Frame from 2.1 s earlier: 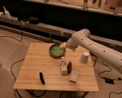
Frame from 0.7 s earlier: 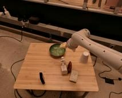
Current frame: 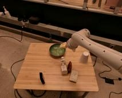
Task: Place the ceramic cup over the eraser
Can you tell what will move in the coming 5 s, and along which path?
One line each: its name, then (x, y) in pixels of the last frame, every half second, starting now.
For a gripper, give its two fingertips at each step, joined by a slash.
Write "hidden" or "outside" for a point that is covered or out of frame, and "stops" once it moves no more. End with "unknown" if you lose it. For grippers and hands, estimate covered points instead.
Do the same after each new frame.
robot's right gripper: (73, 52)/(61, 49) (73, 52)/(61, 49) (74, 52)/(62, 49) (84, 53)/(71, 49) (93, 59)/(80, 53) (93, 59)/(80, 54) (93, 59)/(81, 53) (95, 59)/(82, 53) (94, 58)/(82, 53) (92, 58)/(80, 54) (91, 59)/(79, 56)

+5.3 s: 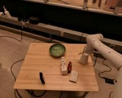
white cup: (84, 58) (84, 57) (83, 57) (82, 57) (72, 55) (61, 54) (52, 53) (48, 57) (44, 59) (41, 61) (39, 66)
robot's right gripper: (91, 59)/(79, 56) (91, 60)/(80, 56) (88, 59)/(81, 57) (84, 56)/(82, 56) (79, 46)/(78, 46) (63, 44)/(61, 44) (58, 51)/(57, 52) (54, 54)/(53, 54) (48, 56)/(46, 57) (43, 59)/(42, 60) (41, 63)/(40, 64)

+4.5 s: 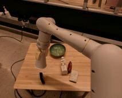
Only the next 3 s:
white cup: (41, 61) (39, 66) (39, 69) (39, 71) (40, 73) (40, 74) (40, 75)
robot's right gripper: (43, 59)/(42, 60) (41, 63)/(40, 64) (40, 66)/(39, 67) (41, 69)/(39, 70) (42, 70)/(39, 72) (45, 67)/(35, 76) (45, 67)/(34, 78)

